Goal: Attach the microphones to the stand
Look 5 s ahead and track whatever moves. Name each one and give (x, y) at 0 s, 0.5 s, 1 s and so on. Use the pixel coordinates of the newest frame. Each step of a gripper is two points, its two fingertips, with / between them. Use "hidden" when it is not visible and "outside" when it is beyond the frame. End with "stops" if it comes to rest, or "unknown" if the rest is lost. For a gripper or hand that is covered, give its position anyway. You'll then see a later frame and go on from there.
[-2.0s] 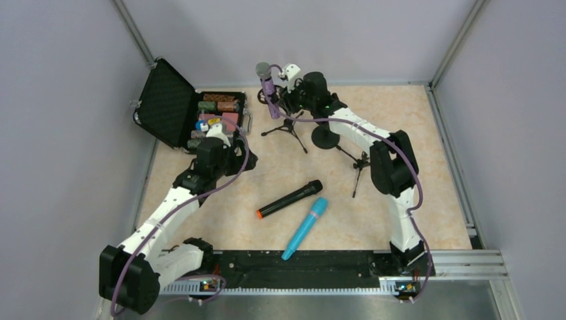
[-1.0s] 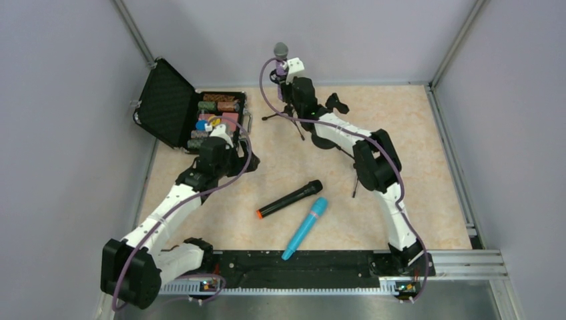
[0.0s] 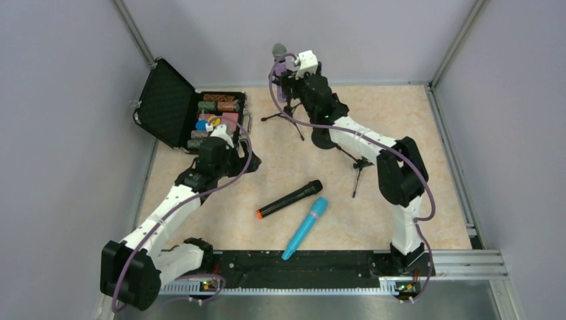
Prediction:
black round-base microphone stand: (328, 123) (328, 123) (328, 123) (328, 123) (328, 123) (327, 122) (324, 121) (325, 115) (316, 108) (292, 139) (293, 150)
robot's left gripper: (238, 165)/(260, 160) (239, 164)/(260, 159) (240, 157)/(261, 155) (243, 150)/(263, 148) (257, 159)/(274, 155) (260, 160)/(276, 156) (260, 160)/(276, 156) (260, 160)/(276, 157) (259, 159)/(276, 156) (250, 144)/(268, 143) (248, 145)/(266, 144)
robot's right gripper: (281, 78)/(302, 71) (286, 86)/(309, 76) (314, 118)/(338, 106) (343, 126)/(369, 121) (338, 124)/(362, 118) (326, 106)/(345, 95) (329, 104)/(330, 103) (333, 98)/(336, 96) (332, 89)/(334, 88) (296, 125)/(297, 123) (288, 139)/(290, 136)

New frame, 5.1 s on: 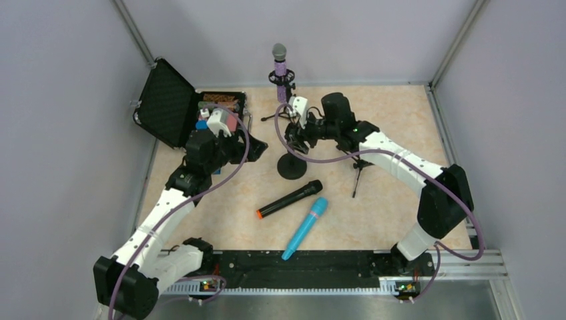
robot's right gripper: (286, 145)/(292, 130) (292, 148)/(303, 128) (307, 130)/(318, 127) (303, 133)/(311, 141) (296, 132)/(300, 141) (294, 133)/(295, 137) (293, 131)/(295, 135) (295, 130)/(298, 132) (295, 128)/(301, 131) (299, 123)/(307, 128) (304, 108)/(315, 108)

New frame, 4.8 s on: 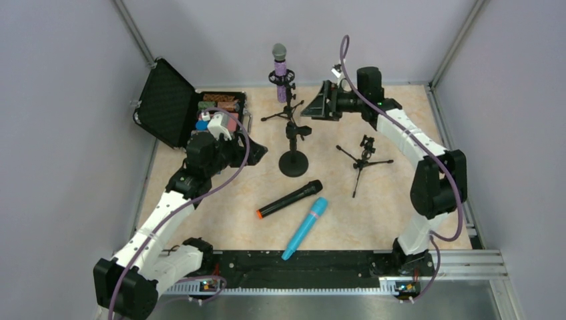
black microphone with orange end: (290, 199) (290, 199) (290, 199) (290, 199) (290, 199) (290, 199) (288, 195) (290, 196) (298, 177) (296, 150) (304, 139)
robot's left gripper: (247, 149)/(266, 148) (249, 153)/(267, 152) (251, 161)/(269, 161) (264, 177)/(279, 179) (269, 198)/(287, 204) (268, 197)/(289, 208) (280, 204)/(284, 206) (279, 205)/(287, 209) (286, 187)/(294, 192) (291, 164)/(297, 167) (301, 154)/(306, 158)
robot's right gripper: (301, 114)/(311, 117) (311, 114)/(322, 111) (318, 118)/(333, 112) (321, 125)/(335, 122) (324, 128)/(338, 126) (325, 132)/(338, 130) (324, 134)/(336, 132) (323, 134)/(336, 132) (326, 123)/(335, 121) (319, 140)/(325, 136) (300, 147)/(300, 142)

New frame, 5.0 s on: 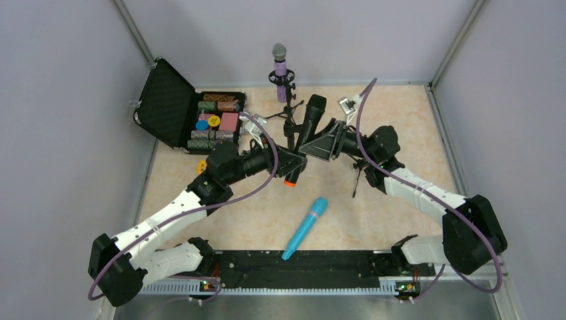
black round-base microphone stand: (292, 149) (292, 149) (292, 149) (292, 149) (292, 149) (292, 149) (292, 149) (294, 149) (295, 155) (293, 167) (293, 170)
black microphone with orange end: (305, 139) (305, 139) (304, 140) (304, 141) (320, 134) (326, 133) stops
robot's left gripper: (301, 154)/(306, 158) (302, 154)/(307, 158) (301, 154)/(306, 157) (283, 143)/(298, 148) (274, 125)/(290, 129) (283, 120)/(296, 134) (288, 116)/(298, 133) (294, 120)/(299, 128) (290, 128)/(295, 137) (290, 141)/(298, 151) (287, 140)/(299, 151)
robot's right gripper: (299, 148)/(298, 143) (295, 146)/(293, 143) (293, 144)/(291, 142) (292, 146)/(294, 145) (307, 139)/(312, 137) (314, 137)/(319, 135) stops

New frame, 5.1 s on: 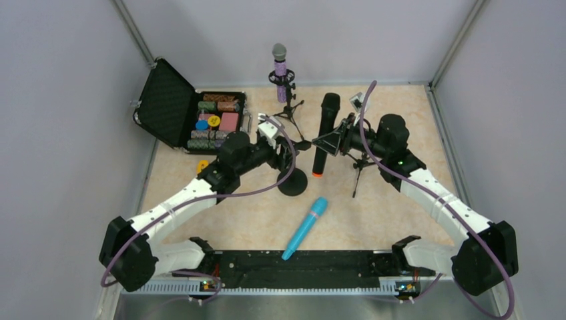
black microphone with orange end: (325, 134) (317, 134) (321, 125) (326, 127) (329, 127) (329, 121) (323, 124) (314, 130) (318, 132) (326, 132) (327, 134)
robot's left gripper: (286, 139)/(299, 151) (281, 138)/(294, 151) (284, 135)/(291, 143) (301, 139)/(302, 141) (296, 139)/(301, 146) (279, 130)/(296, 148) (258, 125)/(275, 138) (261, 129)/(278, 141) (266, 131)/(281, 146) (271, 134)/(284, 152) (278, 139)/(287, 161)
robot's right gripper: (313, 140)/(318, 136) (304, 140)/(310, 136) (307, 130)/(313, 127) (314, 133)/(321, 129) (315, 134)/(322, 131) (316, 125)/(324, 121) (311, 131)/(317, 125) (298, 143)/(303, 136) (302, 138)/(308, 133) (313, 138)/(321, 133) (314, 142)/(321, 135)

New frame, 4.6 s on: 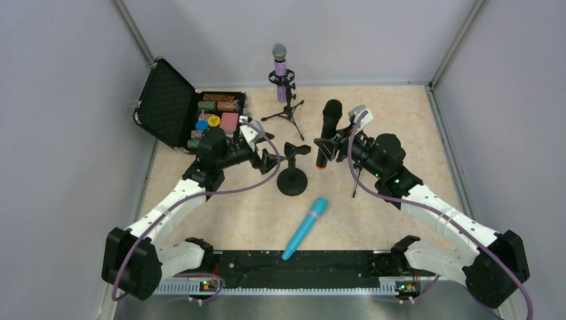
black microphone with orange end: (328, 133) (326, 134) (325, 132) (325, 130) (322, 130) (316, 129) (316, 129) (314, 132) stops
robot's left gripper: (274, 137)/(285, 156) (280, 137)/(288, 159) (287, 133)/(292, 159) (291, 138)/(294, 162) (293, 150)/(294, 153) (296, 146)/(297, 153) (297, 146)/(298, 154) (292, 137)/(298, 159) (282, 132)/(293, 155) (275, 145)/(287, 167) (278, 158)/(289, 177)
robot's right gripper: (315, 138)/(323, 133) (313, 142)/(320, 134) (313, 140)/(319, 132) (313, 136)/(319, 129) (310, 138)/(317, 132) (302, 134)/(307, 128) (302, 136)/(308, 129) (300, 140)/(306, 132) (298, 146)/(309, 132) (303, 151)/(319, 132) (307, 161)/(323, 142)

